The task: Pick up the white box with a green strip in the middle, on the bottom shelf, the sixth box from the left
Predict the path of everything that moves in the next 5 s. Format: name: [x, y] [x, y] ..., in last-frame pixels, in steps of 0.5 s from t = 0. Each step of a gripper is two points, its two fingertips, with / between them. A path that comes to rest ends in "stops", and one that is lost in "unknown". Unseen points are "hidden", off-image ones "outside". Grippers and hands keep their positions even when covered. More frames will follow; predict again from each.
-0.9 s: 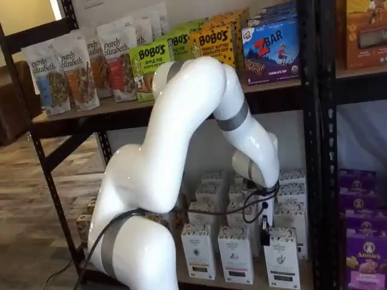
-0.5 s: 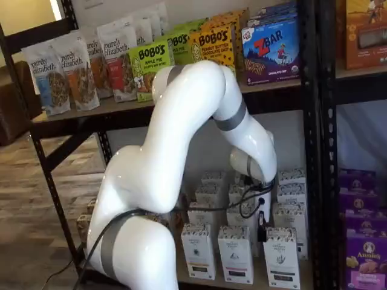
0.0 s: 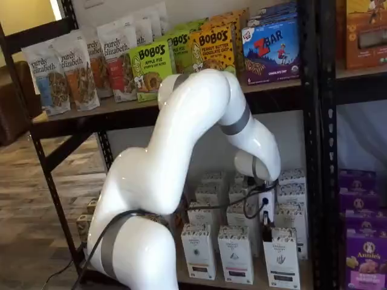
white box with green strip: [281, 258] [281, 258] [281, 258] [281, 258] [281, 258] [281, 259] [279, 260] [276, 261] [269, 261] [254, 259] [245, 259]
gripper: [267, 238]/[268, 219] [272, 241]/[273, 222] [276, 246]/[277, 229] [276, 249]/[277, 232] [277, 251]/[277, 234] [277, 251]/[277, 237] [277, 252]/[278, 238] [276, 251]/[276, 239] [265, 249]/[266, 237] [250, 244]/[251, 231] [233, 240]/[235, 227]

